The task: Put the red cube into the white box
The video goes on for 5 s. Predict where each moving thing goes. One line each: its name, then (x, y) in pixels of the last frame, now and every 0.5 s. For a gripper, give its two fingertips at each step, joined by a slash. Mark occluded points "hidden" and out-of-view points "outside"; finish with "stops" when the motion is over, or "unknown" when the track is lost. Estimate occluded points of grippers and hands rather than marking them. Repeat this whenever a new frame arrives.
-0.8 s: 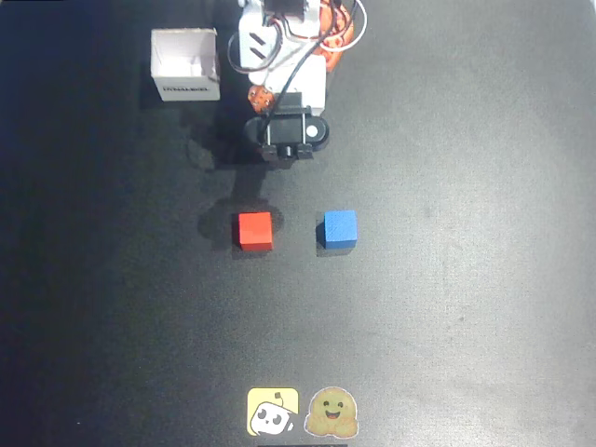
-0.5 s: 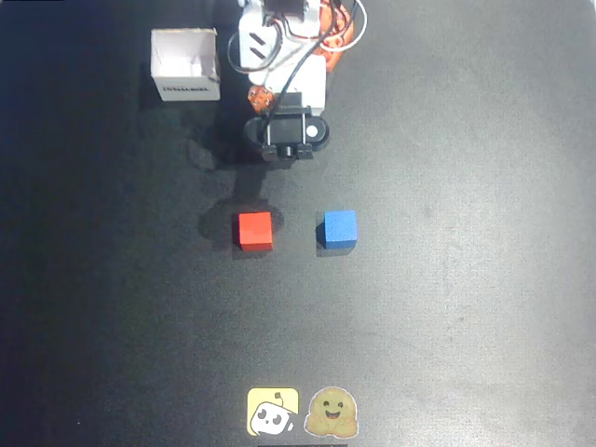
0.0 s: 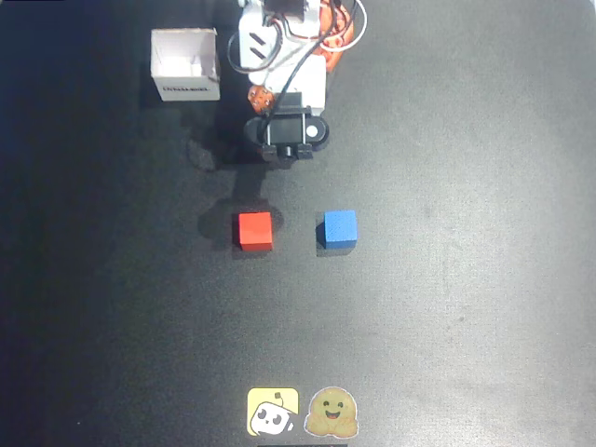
red cube: (255, 231) (255, 231) (255, 231) (255, 231) (255, 231) (255, 231) hidden hidden (255, 231) (256, 231) (254, 218)
orange and white gripper: (280, 160)/(289, 160) (280, 160)/(289, 160) (280, 160)/(289, 160) (280, 160)/(289, 160) (280, 160)/(288, 160) (273, 160)/(288, 159) (252, 191)/(282, 189) (229, 233)/(273, 231) (225, 242)/(273, 238) (234, 241)/(275, 238) (239, 225)/(270, 226)

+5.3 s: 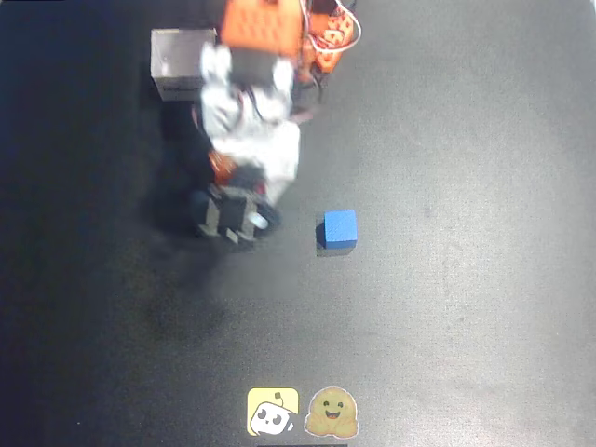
red cube: (250, 197) (220, 138) (189, 78) (167, 34) (175, 53) (181, 65) stops
orange and white gripper: (235, 203)/(264, 209) (204, 143)/(230, 148) (174, 84)/(196, 88) (150, 35)/(169, 39) (148, 34)/(166, 42) (154, 54)/(165, 60) (214, 97)/(224, 100) (274, 139)/(283, 140) (299, 156)/(307, 156) (295, 157)/(304, 156) (285, 158)/(293, 158)

